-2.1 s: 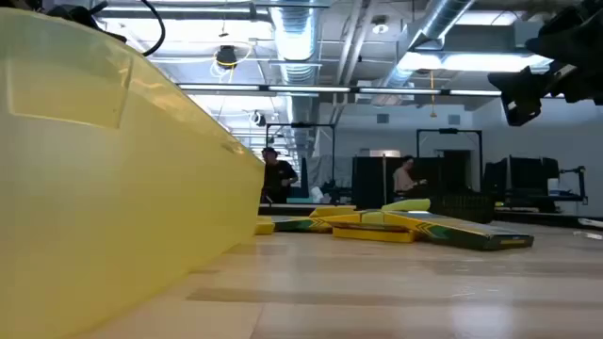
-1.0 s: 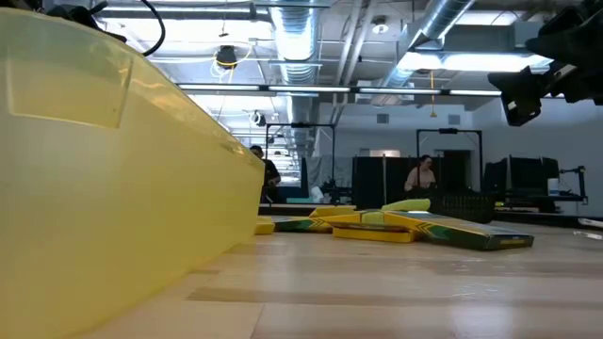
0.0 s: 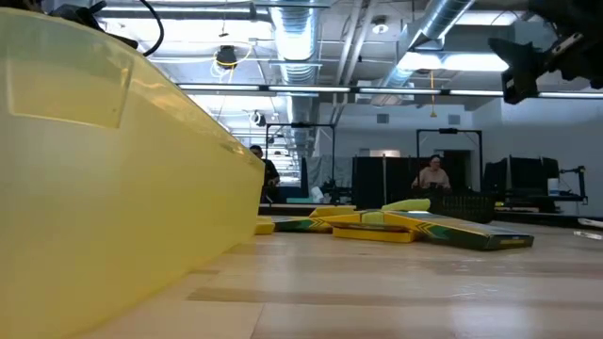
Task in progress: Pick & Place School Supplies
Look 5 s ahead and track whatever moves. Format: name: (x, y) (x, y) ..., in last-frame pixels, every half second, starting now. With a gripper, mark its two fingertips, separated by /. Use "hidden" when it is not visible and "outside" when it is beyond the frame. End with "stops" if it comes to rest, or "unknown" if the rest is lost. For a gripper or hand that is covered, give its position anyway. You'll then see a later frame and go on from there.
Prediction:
robot's left gripper: (150, 67)/(140, 50) (167, 98)/(165, 90) (182, 104)/(180, 95) (232, 85)/(232, 78) (261, 91)/(262, 84) (249, 109)/(249, 102) (244, 116)/(243, 109) (243, 116)/(242, 108) (243, 116)/(242, 108) (243, 116)/(242, 108) (240, 122)/(239, 115)
robot's right gripper: (526, 10)/(489, 44) (471, 54)/(467, 72) (460, 95)/(461, 112) (440, 81)/(440, 97) (371, 76)/(375, 85) (373, 179)/(379, 188) (370, 180)/(382, 195) (376, 207)/(392, 225) (350, 196)/(365, 218) (353, 200)/(359, 211) (347, 193)/(354, 209)

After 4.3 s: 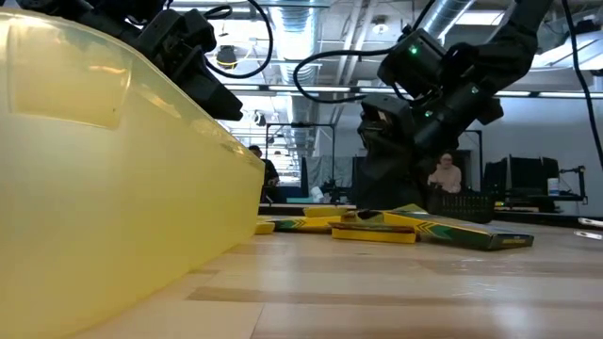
robot's left gripper: (243, 116)/(242, 108) (243, 116)/(242, 108) (232, 139)/(231, 133) (231, 138)/(230, 131) (230, 138)/(229, 130) (229, 135)/(225, 129) (248, 114)/(243, 114) (313, 155)/(306, 164) (344, 116)/(340, 122) (363, 106)/(365, 107) (387, 182)/(388, 194)
robot's right gripper: (351, 200)/(360, 215) (347, 193)/(354, 207) (374, 212)/(377, 227) (399, 201)/(396, 222) (411, 199)/(406, 223) (368, 164)/(363, 188) (328, 56)/(324, 75) (369, 25)/(364, 46) (389, 2)/(381, 25) outside/(379, 20) (395, 3)/(385, 26)

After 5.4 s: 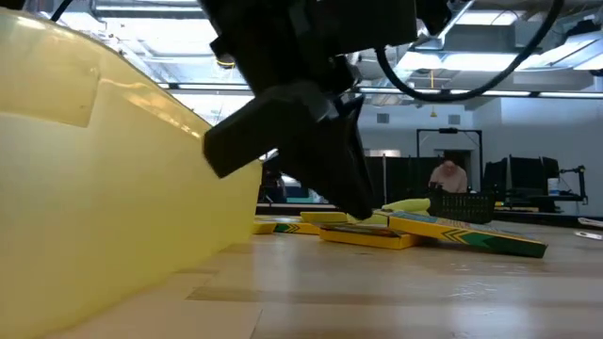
translucent yellow plastic bin: (108, 175) (100, 177) (94, 178) (94, 178) (94, 178) (94, 178) (90, 182) (85, 186) stops
yellow and green crayon box: (371, 236) (370, 233) (373, 224) (372, 172) (299, 33) (170, 82) hidden hidden hidden hidden hidden
yellow and green crayon box: (464, 234) (460, 233) (463, 227) (487, 206) (492, 204) (514, 228) (521, 236) stops
robot's left gripper: (369, 196)/(365, 212) (356, 225)/(351, 245) (358, 235)/(358, 236) (375, 111)/(375, 111) outside outside (85, 167)/(78, 167) (194, 30)/outside (340, 39)/(343, 17) (355, 38)/(360, 30) outside
robot's right gripper: outside/(392, 12) outside/(393, 8) outside/(393, 8) outside outside outside outside outside outside outside/(401, 2) outside

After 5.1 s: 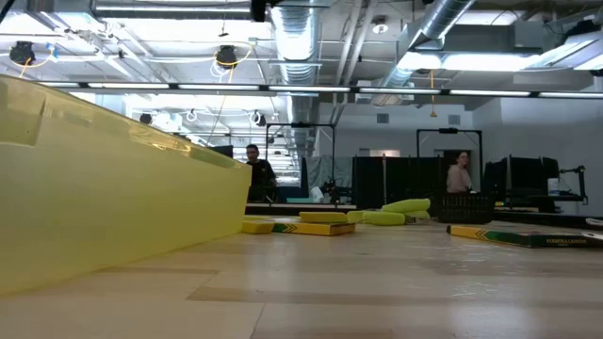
robot's left gripper: outside outside (332, 47)/(330, 22) (360, 102)/(366, 79) (355, 139)/(362, 123) (325, 179)/(334, 169) (312, 188)/(322, 179) (353, 168)/(363, 154) (346, 112)/(353, 100) (278, 62)/(283, 53) (236, 74)/(240, 63)
robot's right gripper: outside (378, 13)/(383, 34) (364, 17)/(371, 39) (368, 20)/(370, 42) (370, 20)/(371, 42) (372, 17)/(371, 40) (372, 17)/(371, 40) (375, 34)/(376, 54) (384, 28)/(386, 55) (370, 77)/(382, 103) (348, 150)/(366, 173)

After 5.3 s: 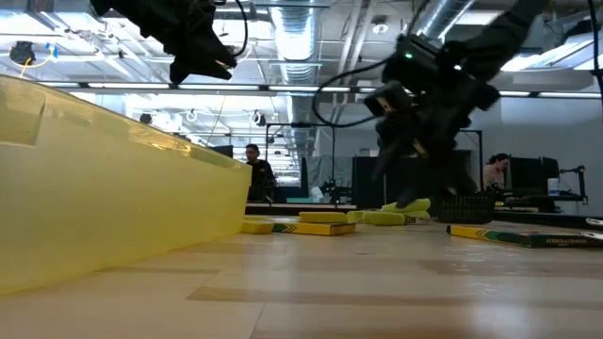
yellow and green crayon box: (521, 236) (521, 236) (511, 236) (506, 236) (497, 235) (486, 234) stops
yellow and green crayon box: (307, 228) (307, 228) (307, 228) (306, 227) (306, 215) (307, 200) (335, 153) (289, 73) (213, 31) (145, 28) (149, 75)
yellow eraser: (323, 218) (323, 218) (323, 218) (322, 217) (314, 205) (304, 191) (311, 211) stops
robot's right gripper: (375, 180)/(397, 205) (372, 193)/(396, 222) (339, 198)/(362, 229) (337, 204)/(354, 225) (343, 214)/(344, 216) (335, 177)/(335, 177) (353, 120)/(353, 120) (312, 42)/(312, 42) outside outside outside

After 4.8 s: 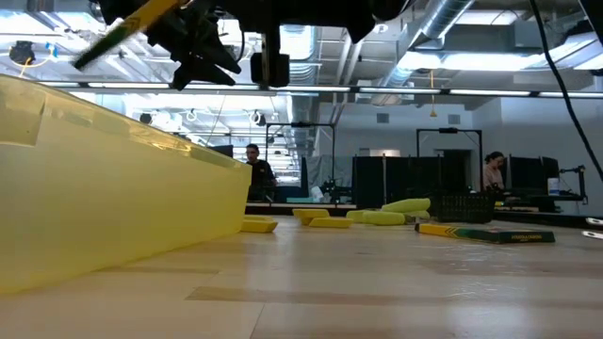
yellow and green crayon box: (129, 28) (178, 144) hidden hidden hidden hidden hidden hidden hidden hidden hidden
robot's left gripper: (235, 83)/(240, 73) (236, 83)/(240, 72) (239, 78)/(243, 67) (248, 69)/(248, 54) (259, 85)/(259, 69) (301, 81)/(301, 67) (354, 73)/(354, 73) (401, 109)/(401, 109) (411, 131)/(411, 129) (408, 150)/(408, 150) (390, 108)/(390, 108)
robot's right gripper: outside outside outside (293, 45)/(298, 66) (411, 108)/(424, 123) (458, 140)/(473, 148) (470, 141)/(476, 143) (471, 99)/(475, 102) (472, 87)/(475, 89) (460, 66)/(461, 68) (477, 93)/(477, 93)

